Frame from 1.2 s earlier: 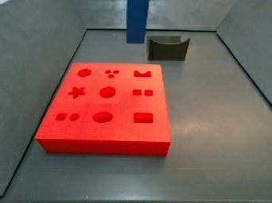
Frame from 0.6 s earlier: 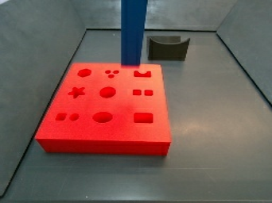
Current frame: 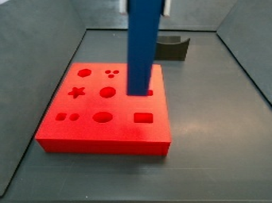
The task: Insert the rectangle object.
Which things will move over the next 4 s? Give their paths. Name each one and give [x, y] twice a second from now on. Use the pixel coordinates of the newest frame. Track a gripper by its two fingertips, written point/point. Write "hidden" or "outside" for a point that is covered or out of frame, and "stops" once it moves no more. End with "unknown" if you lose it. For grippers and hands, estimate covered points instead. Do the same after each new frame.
blue rectangular peg: [143, 38] [170, 48] [159, 65] [153, 72] [149, 79] [146, 85] [144, 91] [146, 96] [147, 99]
robot gripper: [125, 14]/[165, 16] [156, 33]/[193, 34] [148, 52]/[179, 53] [142, 59]/[171, 61] [138, 67]/[167, 68] [135, 74]/[163, 75] [133, 81]/[161, 82] [135, 87]/[161, 88] [136, 91]/[161, 91]

